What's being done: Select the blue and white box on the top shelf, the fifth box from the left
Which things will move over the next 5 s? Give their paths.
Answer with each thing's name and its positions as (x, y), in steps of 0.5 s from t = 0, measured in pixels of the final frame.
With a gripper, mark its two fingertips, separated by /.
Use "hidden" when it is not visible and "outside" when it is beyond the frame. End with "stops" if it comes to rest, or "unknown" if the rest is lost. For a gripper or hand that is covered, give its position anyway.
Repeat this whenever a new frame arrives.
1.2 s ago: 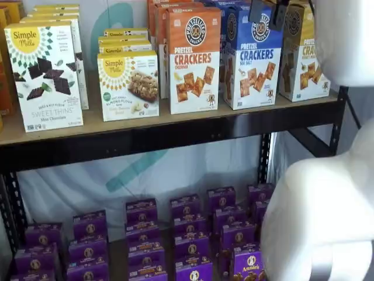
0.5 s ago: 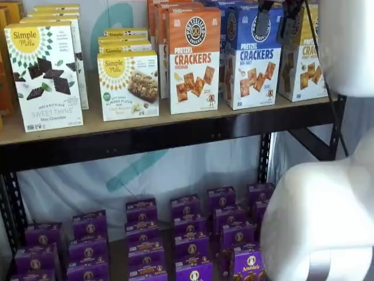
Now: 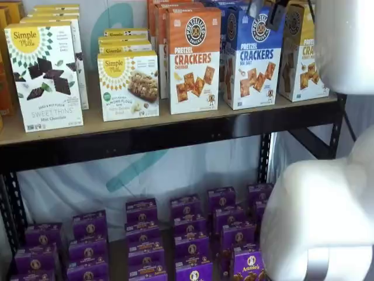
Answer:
robot gripper: (252, 16)/(272, 29) outside outside (245, 3)/(253, 15) (248, 8)/(256, 19) (250, 13)/(258, 24) (251, 16)/(262, 27) (252, 19)/(265, 29) (254, 24)/(263, 33) (255, 26)/(261, 35) (256, 27)/(262, 35)

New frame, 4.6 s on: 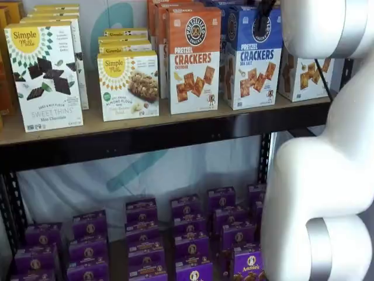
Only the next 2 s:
blue and white pretzel crackers box: (254, 57) (255, 57) (256, 57) (262, 63) (271, 71)
robot gripper: (255, 27)/(261, 35) (256, 27)/(262, 35) (256, 26)/(262, 34) (261, 30)/(268, 38) (270, 37)/(277, 45)

